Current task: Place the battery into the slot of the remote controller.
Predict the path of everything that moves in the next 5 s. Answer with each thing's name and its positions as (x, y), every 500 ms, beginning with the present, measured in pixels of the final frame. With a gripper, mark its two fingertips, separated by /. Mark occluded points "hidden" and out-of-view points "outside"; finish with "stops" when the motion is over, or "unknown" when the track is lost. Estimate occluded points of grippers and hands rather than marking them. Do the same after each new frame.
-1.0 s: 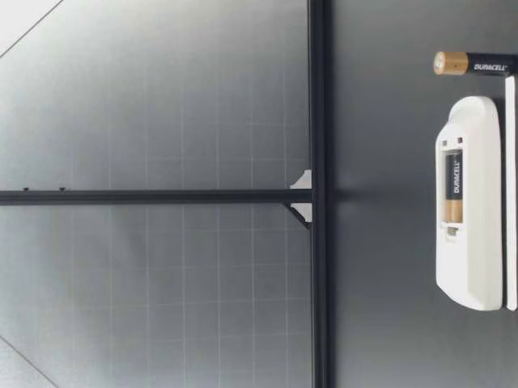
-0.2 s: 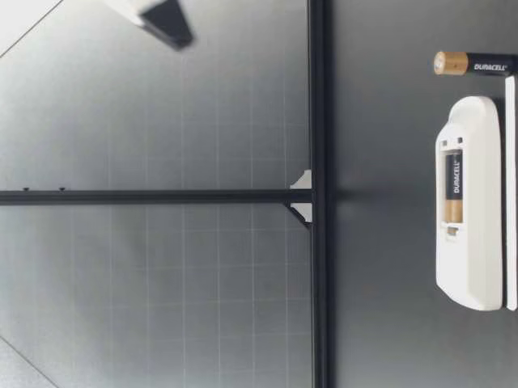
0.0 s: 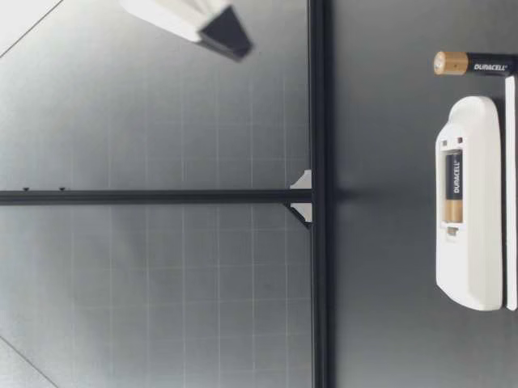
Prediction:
black and copper Duracell battery: (476, 64) (476, 64) (476, 64) (476, 64) (467, 69) (420, 92) (350, 141) (396, 154) (401, 162) (423, 170) (440, 176)
robot's left gripper: outside outside outside outside outside outside (258, 360)/(258, 360) (371, 294)/(371, 294) (422, 277)/(422, 277) (440, 286)/(440, 286) (441, 287)/(441, 287)
robot's right gripper: (233, 42)/(233, 43) (348, 51)/(326, 68) (426, 56)/(393, 71) (457, 55)/(420, 71) (462, 57)/(430, 70) (441, 66)/(426, 72) (333, 122)/(324, 125) (379, 136)/(368, 136) (383, 147)/(373, 147) (403, 154)/(392, 153) (426, 152)/(413, 152)

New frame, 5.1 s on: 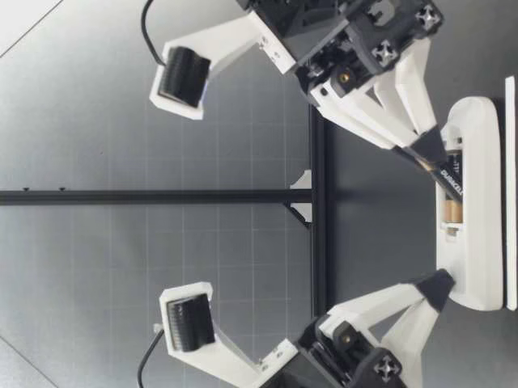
black and copper Duracell battery: (443, 177) (450, 183) (452, 180) (454, 177) (456, 175) (456, 176) (457, 178) (458, 180) (458, 183) stops
robot's left gripper: (441, 288)/(441, 288) (441, 287)/(441, 287) (441, 287)/(441, 287) (441, 287)/(441, 287) (441, 287)/(441, 287) (440, 286)/(440, 286) (440, 286)/(440, 286) (440, 287)/(440, 287) (438, 284)/(438, 284) (391, 212)/(391, 212) (433, 179)/(433, 179)
robot's right gripper: (429, 152)/(416, 152) (441, 154)/(424, 155) (394, 165)/(371, 159) (360, 125)/(373, 109) (404, 115)/(407, 112) (421, 130)/(423, 127) (426, 142)/(428, 139) (438, 141)/(440, 138) (426, 134)/(428, 132) (347, 72)/(348, 71) (355, 58)/(356, 57)

